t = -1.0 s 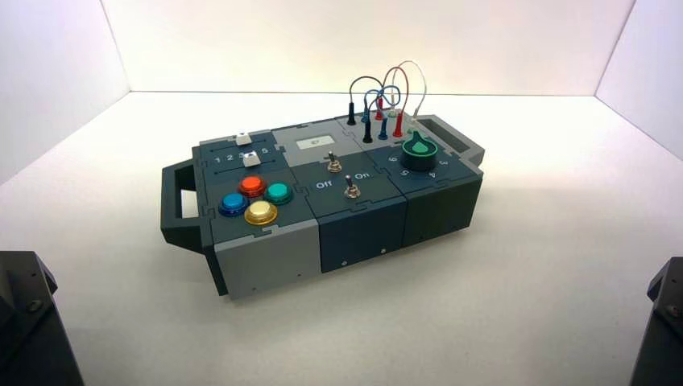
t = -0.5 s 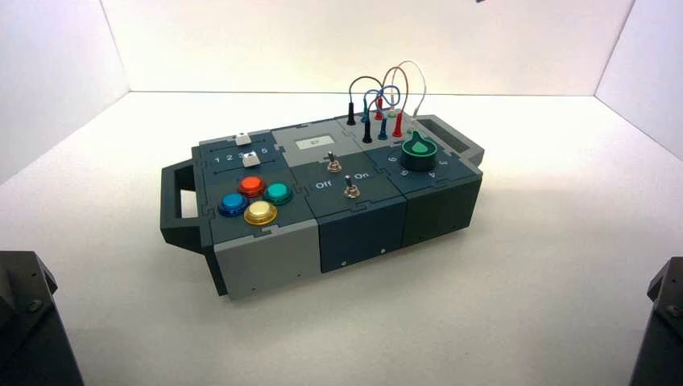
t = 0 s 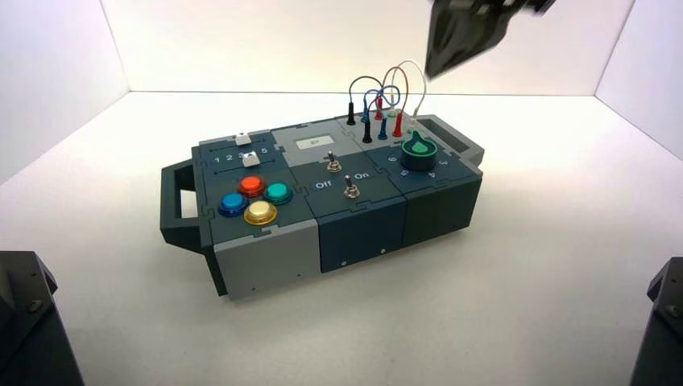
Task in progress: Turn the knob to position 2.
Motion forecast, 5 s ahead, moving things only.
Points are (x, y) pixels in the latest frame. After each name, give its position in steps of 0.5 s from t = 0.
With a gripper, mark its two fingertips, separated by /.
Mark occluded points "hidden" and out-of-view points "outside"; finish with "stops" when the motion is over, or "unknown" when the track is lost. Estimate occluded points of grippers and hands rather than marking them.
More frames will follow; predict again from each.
robot's right gripper: (427, 73)/(427, 73) (397, 106)/(397, 106) (396, 121)/(396, 121) (407, 123)/(407, 123) (409, 126)/(409, 126) (411, 129)/(411, 129) (415, 128)/(415, 128) (416, 129)/(416, 129) stops

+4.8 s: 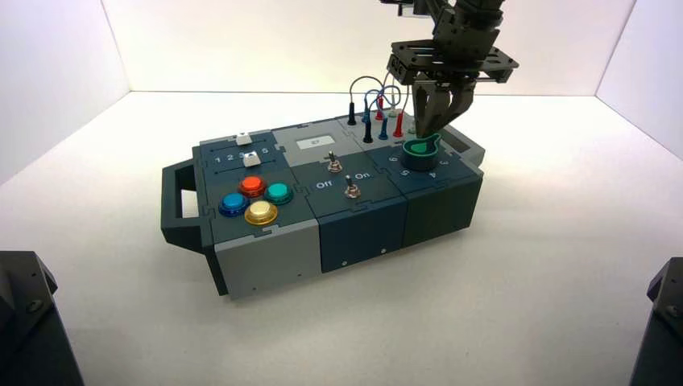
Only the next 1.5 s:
robot's right gripper: (419, 132)/(419, 132) (413, 123)/(413, 123) (409, 87)/(409, 87) outside

